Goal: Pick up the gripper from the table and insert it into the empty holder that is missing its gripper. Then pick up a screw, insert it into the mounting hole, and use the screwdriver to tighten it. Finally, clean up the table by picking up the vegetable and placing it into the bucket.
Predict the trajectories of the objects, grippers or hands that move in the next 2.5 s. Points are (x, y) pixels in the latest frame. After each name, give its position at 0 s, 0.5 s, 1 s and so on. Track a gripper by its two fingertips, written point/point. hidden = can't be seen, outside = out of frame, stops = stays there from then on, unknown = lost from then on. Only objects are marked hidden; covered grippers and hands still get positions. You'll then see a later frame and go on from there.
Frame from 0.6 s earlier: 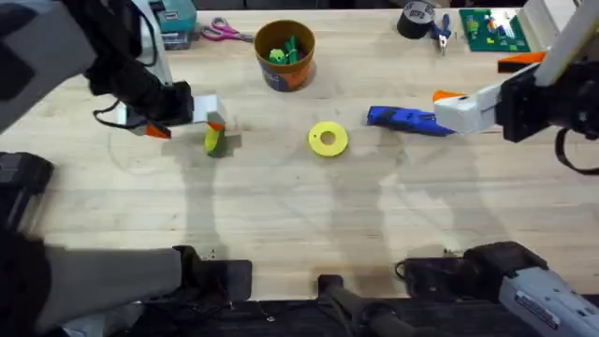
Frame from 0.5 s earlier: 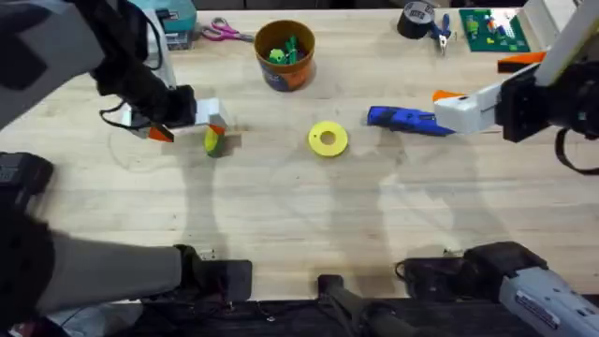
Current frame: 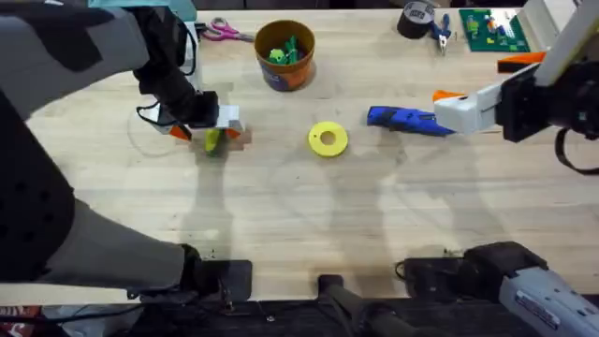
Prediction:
green and yellow toy corn: (214, 139) (210, 139) (212, 117) (241, 58) (272, 42) (273, 49)
left gripper: (189, 140)/(239, 137) (195, 140)/(227, 140) (204, 117)/(225, 118) (233, 55)/(253, 57) (263, 36)/(284, 36) (243, 39)/(288, 42)

